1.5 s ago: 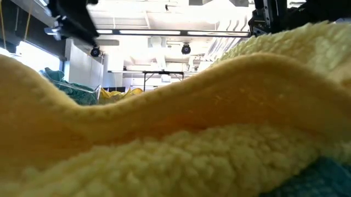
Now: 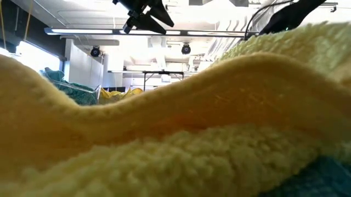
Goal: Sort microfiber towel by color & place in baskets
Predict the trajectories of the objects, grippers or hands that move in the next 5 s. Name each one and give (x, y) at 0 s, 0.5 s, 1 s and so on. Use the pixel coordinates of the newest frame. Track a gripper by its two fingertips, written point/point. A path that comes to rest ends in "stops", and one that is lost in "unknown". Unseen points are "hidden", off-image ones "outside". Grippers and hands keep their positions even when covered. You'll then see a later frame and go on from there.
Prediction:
teal microfiber towel: hidden hidden hidden (247, 63) (235, 44) (233, 44) (207, 44) (123, 26) (62, 45) (36, 83) (39, 87)
robot's left gripper: (166, 33)/(173, 27) (167, 30)/(174, 24) (172, 24)/(178, 17) (209, 18)/(214, 11) (240, 25)/(245, 19) (242, 29)/(247, 23) (222, 40)/(222, 40) (130, 9)/(130, 9) (76, 31)/(76, 30) (47, 102)/(45, 102) (51, 109)/(43, 109)
robot's right gripper: (269, 105)/(275, 104) (273, 129)/(280, 125) (278, 106)/(279, 105) (260, 52)/(260, 52) (242, 30)/(242, 30) (238, 20)/(238, 20) (241, 24)/(240, 27) (243, 31)/(243, 35) (241, 27)/(242, 33) (237, 31)/(240, 37) (235, 42)/(239, 48)

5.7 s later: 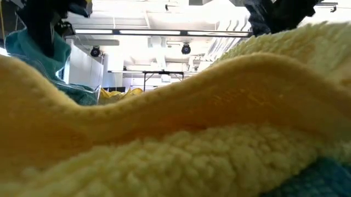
teal microfiber towel: (39, 63) (45, 55) (39, 79) (36, 90) (36, 90) (30, 79) (30, 78) (33, 90) (33, 89) (34, 89) (36, 90)
robot's left gripper: (59, 59)/(52, 56) (66, 46)/(61, 42) (48, 80)/(41, 78) (37, 95)/(31, 94) (39, 95)/(30, 94) (42, 73)/(31, 65) (44, 67)/(33, 61) (34, 106)/(17, 108) (41, 81)/(28, 81) (47, 58)/(39, 59) (27, 91)/(12, 94)
robot's right gripper: (245, 62)/(250, 67) (251, 73)/(255, 75) (245, 73)/(249, 75) (243, 73)/(247, 75) stops

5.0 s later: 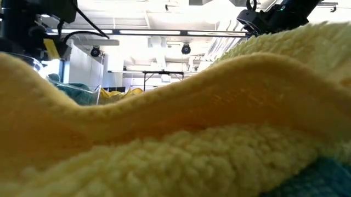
yellow microfiber towel: hidden hidden hidden hidden hidden hidden hidden hidden (151, 53) (87, 42) (88, 73)
robot's left gripper: (27, 91)/(12, 94) (40, 97)/(19, 101) (31, 90)/(10, 95) (52, 57)/(40, 57) (112, 42)/(106, 34) (174, 59)/(176, 55) (196, 107)/(200, 110) (187, 81)/(188, 80) outside (95, 9)/(95, 9) (92, 50)/(92, 50)
robot's right gripper: (242, 72)/(247, 75) (241, 72)/(246, 75) (241, 72)/(246, 75) (241, 72)/(246, 75) (242, 72)/(246, 75) (249, 77)/(253, 79) (255, 80)/(259, 82) (265, 85)/(268, 86) (262, 84)/(265, 85) (254, 79)/(257, 81) (239, 70)/(243, 72)

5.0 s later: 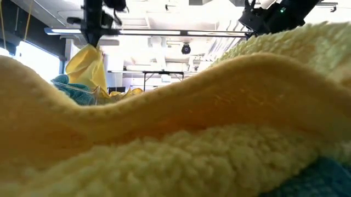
yellow microfiber towel: (88, 73) (87, 83) (97, 96) (100, 99) (101, 100) (101, 99) (102, 99) stops
robot's left gripper: (92, 50)/(92, 50) (95, 59)/(95, 59) (96, 91)/(96, 91) (97, 97)/(99, 97) (93, 104)/(98, 104) (91, 119)/(96, 120) (95, 105)/(100, 105) (102, 84)/(107, 84) (116, 105)/(121, 104) (114, 117)/(119, 116) (114, 99)/(119, 98)

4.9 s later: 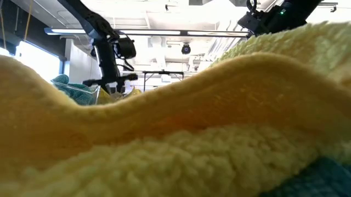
robot's left gripper: (114, 103)/(119, 103) (114, 80)/(118, 79) (132, 65)/(136, 63) (165, 50)/(170, 47) (192, 82)/(199, 80) (198, 119)/(208, 117) (206, 113)/(222, 107) (197, 81)/(209, 78) (150, 56)/(155, 52) (95, 12)/outside outside
robot's right gripper: (242, 72)/(247, 74) (244, 73)/(248, 75) (243, 72)/(248, 74) (248, 76)/(251, 77) (284, 89)/(286, 89) (299, 85)/(301, 85) (302, 85)/(303, 85) (316, 86)/(318, 88) outside outside (252, 22)/(253, 22)

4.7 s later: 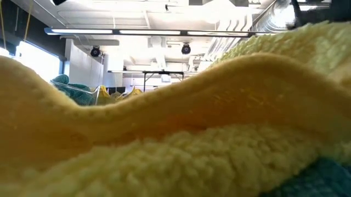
teal microfiber towel: hidden (202, 21) (159, 9) (160, 13) (161, 17) (140, 26) (87, 43) (46, 65) (48, 85) (46, 80) (45, 77)
robot's left gripper: outside outside outside (167, 2)/outside (170, 11)/(171, 9) (140, 6)/(140, 5) (71, 16)/(71, 16) (47, 61)/(47, 61) (36, 107)/(34, 105) (42, 93)/(38, 89) (38, 64)/(34, 60)
robot's right gripper: (342, 106)/(344, 106) (215, 5)/(215, 6) outside outside outside (176, 5)/(176, 8) (180, 15)/(185, 25) (180, 19)/(188, 28) (180, 19)/(188, 28) (182, 21)/(190, 29) (182, 22)/(190, 30)

